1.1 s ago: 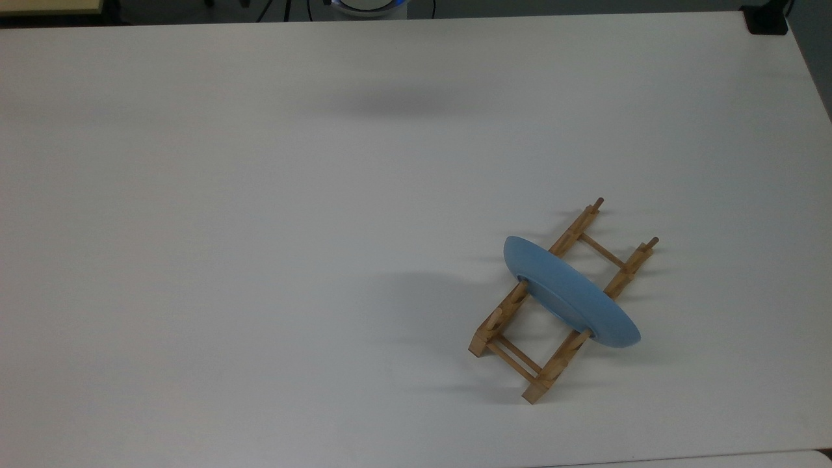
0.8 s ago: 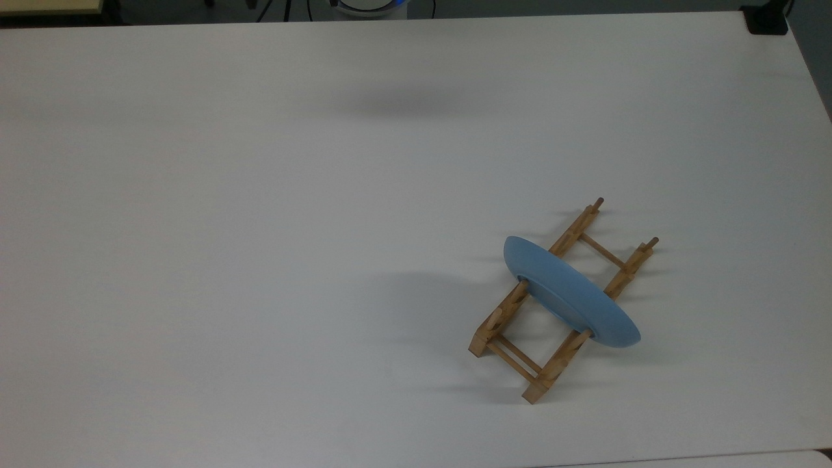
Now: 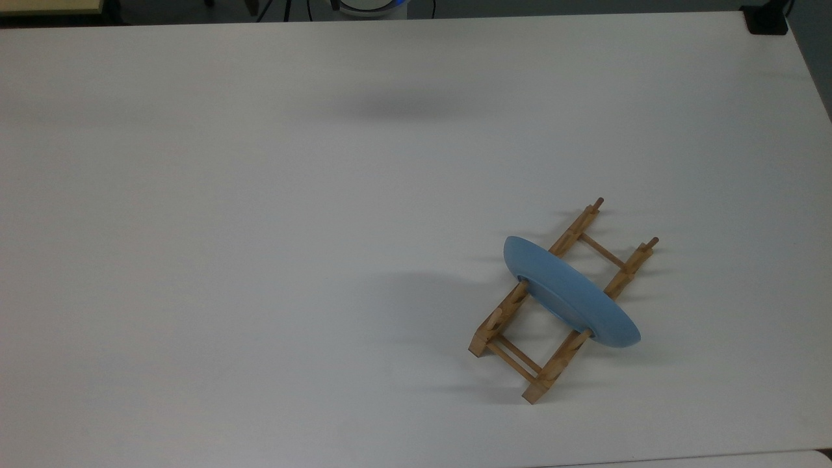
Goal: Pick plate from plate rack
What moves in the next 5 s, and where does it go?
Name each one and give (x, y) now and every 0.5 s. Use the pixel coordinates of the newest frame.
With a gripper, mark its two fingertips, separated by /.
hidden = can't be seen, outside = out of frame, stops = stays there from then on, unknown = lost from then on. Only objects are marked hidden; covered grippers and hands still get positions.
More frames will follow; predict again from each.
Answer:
blue plate: (571, 292) (571, 292) (571, 292) (571, 292) (571, 292) (571, 292) (571, 292) (579, 297) (592, 319) (578, 307) (581, 310)
wooden plate rack: (562, 302) (562, 302) (562, 302) (562, 302) (562, 302) (562, 302) (562, 302) (563, 304) (572, 319) stops
gripper: (260, 14)/(335, 9) (299, 65)/(378, 56) (421, 148)/(503, 149) (480, 208)/(552, 220) (497, 244)/(557, 258) (509, 261)/(554, 273) (519, 263)/(555, 271) (535, 261)/(559, 267) (549, 258)/(557, 259) (541, 254)/(565, 259) (524, 265)/(565, 274)

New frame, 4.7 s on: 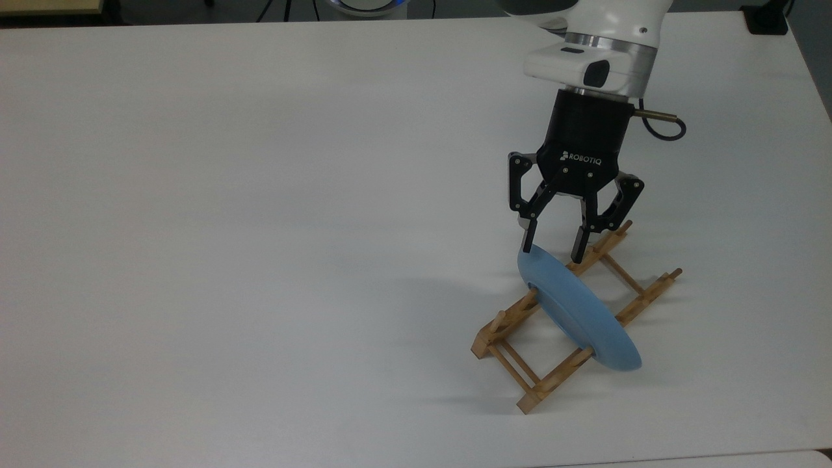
blue plate: (578, 308) (583, 310) (596, 315) (557, 292) (478, 210) (402, 135) (362, 143) (349, 165) (348, 173) stops
wooden plate rack: (572, 319) (573, 319) (589, 332) (595, 338) stops
gripper: (529, 252)/(575, 262) (533, 270)/(554, 275) (540, 272)/(546, 273) (511, 240)/(518, 241) (416, 178)/(422, 179) (331, 123)/(337, 122) (299, 145)/(304, 144) (289, 166)/(298, 163) (258, 167)/(301, 155) (239, 134)/(298, 135) (231, 44)/(296, 52)

